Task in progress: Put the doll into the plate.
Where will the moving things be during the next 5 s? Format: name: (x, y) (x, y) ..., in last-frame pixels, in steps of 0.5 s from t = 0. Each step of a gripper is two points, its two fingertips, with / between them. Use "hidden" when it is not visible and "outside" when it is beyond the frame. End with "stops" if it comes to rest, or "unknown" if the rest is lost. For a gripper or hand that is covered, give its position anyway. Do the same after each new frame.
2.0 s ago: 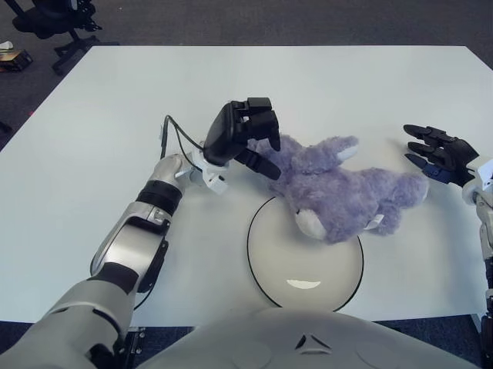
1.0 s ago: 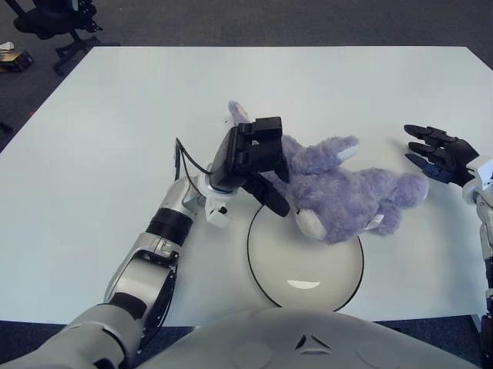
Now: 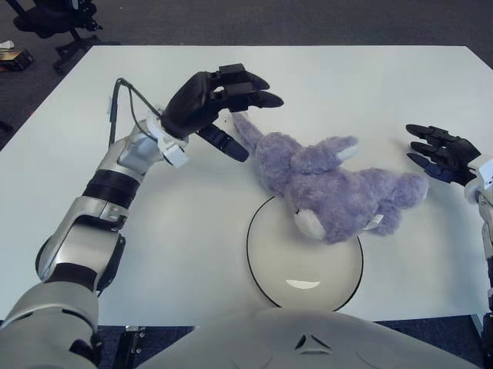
left gripper: (246, 158)/(282, 102) (246, 149)/(288, 90) (247, 142)/(291, 82) (248, 145)/(294, 87) (250, 159)/(302, 107) (253, 173)/(312, 126) (259, 180)/(316, 134) (260, 190)/(320, 143) (268, 193)/(323, 145) (272, 194)/(322, 145) (270, 193)/(317, 146)

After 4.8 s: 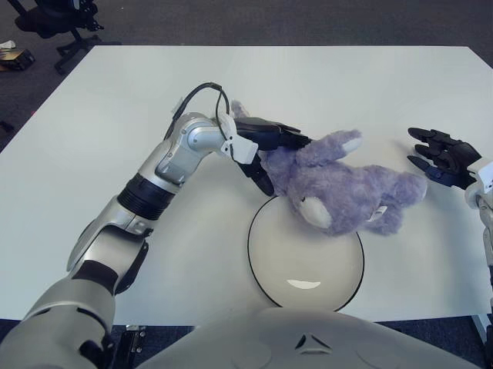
purple plush rabbit: (335, 181) (334, 178) (328, 177) (323, 175) (318, 174) (318, 169) (318, 163) (323, 140) (324, 116) (325, 102) (320, 88)
left gripper: (271, 194)/(317, 146) (269, 191)/(316, 146) (268, 190)/(311, 147) (266, 188)/(307, 148) (265, 187)/(302, 149) (269, 183)/(299, 147) (273, 178)/(296, 145) (275, 160)/(291, 122) (275, 140)/(286, 101) (273, 127)/(284, 89) (260, 114)/(276, 79)

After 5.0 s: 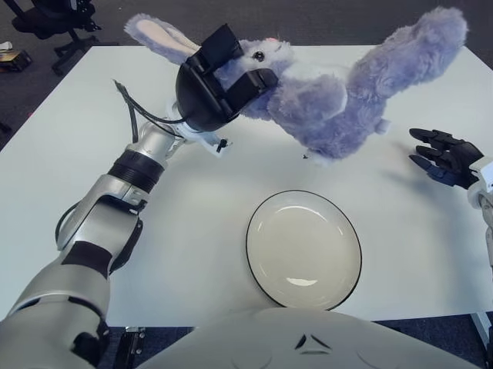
purple plush rabbit: (320, 88) (313, 105) (310, 129) (308, 153) (310, 155) (311, 156) (312, 156) (317, 160) (331, 168) (351, 178) (376, 189)
left gripper: (260, 114)/(276, 79) (262, 125)/(279, 94) (257, 137)/(275, 109) (251, 149)/(272, 125) (250, 149)/(271, 125) (250, 149)/(271, 125) (250, 149)/(272, 125) (252, 154)/(277, 122) (258, 166)/(289, 113) (256, 175)/(296, 110) (250, 183)/(300, 111)

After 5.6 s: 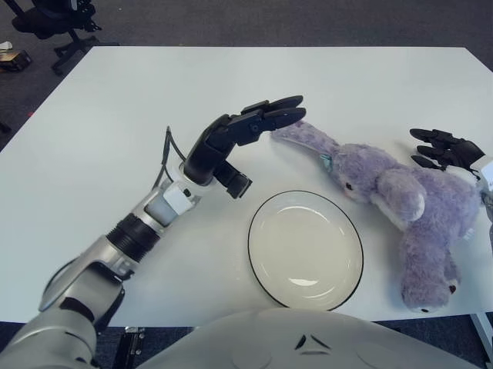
left gripper: (243, 192)/(305, 112) (257, 202)/(317, 116) (268, 206)/(327, 125) (275, 209)/(331, 146) (277, 211)/(332, 152) (276, 211)/(331, 148) (276, 211)/(330, 144) (268, 180)/(308, 121) (255, 129)/(271, 85) (228, 107)/(232, 69) (222, 103)/(220, 66)
right gripper: (411, 157)/(410, 131) (411, 156)/(409, 130) (410, 156)/(409, 129) (410, 155)/(410, 127) (413, 149)/(412, 116) (418, 138)/(414, 98) (423, 127)/(417, 81) (433, 124)/(427, 72) (445, 126)/(441, 70) (455, 140)/(459, 69) (430, 148)/(443, 73)

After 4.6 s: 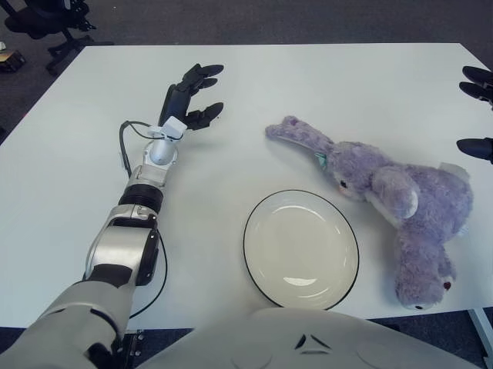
left gripper: (223, 105)/(223, 67) (222, 101)/(219, 65) (219, 96)/(212, 59) (215, 92)/(206, 53) (214, 93)/(205, 53) (214, 93)/(204, 52) (213, 93)/(203, 53) (212, 92)/(202, 53) (212, 92)/(202, 53) (210, 92)/(200, 54) (208, 91)/(198, 54)
right gripper: (457, 143)/(463, 69) (420, 148)/(432, 75) (393, 147)/(402, 74) (383, 141)/(389, 66) (398, 162)/(391, 79) (407, 159)/(400, 71) (409, 163)/(404, 73) (412, 166)/(408, 76) (418, 175)/(409, 83) (425, 190)/(407, 99) (430, 209)/(404, 119)

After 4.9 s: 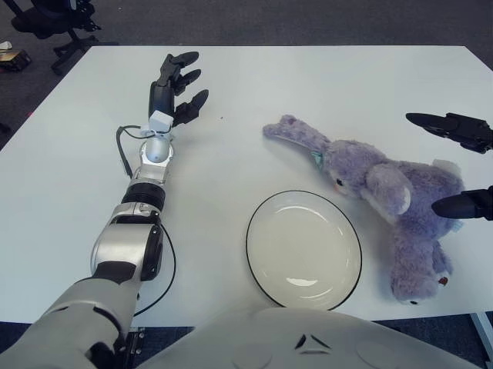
purple plush rabbit: (393, 197) (393, 197) (393, 197) (391, 195) (393, 193) (394, 190) (392, 187) (388, 184) (390, 181) (395, 181) (400, 184)
left gripper: (208, 91)/(198, 54) (208, 91)/(199, 54) (207, 91)/(198, 54) (209, 92)/(200, 54) (209, 94)/(200, 55) (209, 95)/(199, 56) (210, 97)/(200, 57) (211, 98)/(201, 58) (212, 100)/(202, 59) stops
right gripper: (431, 207)/(406, 116) (422, 220)/(395, 130) (411, 231)/(381, 146) (404, 235)/(375, 158) (396, 229)/(374, 157) (388, 223)/(374, 153) (380, 217)/(373, 149) (374, 211)/(371, 146) (374, 206)/(373, 149) (375, 200)/(378, 155) (380, 194)/(385, 161)

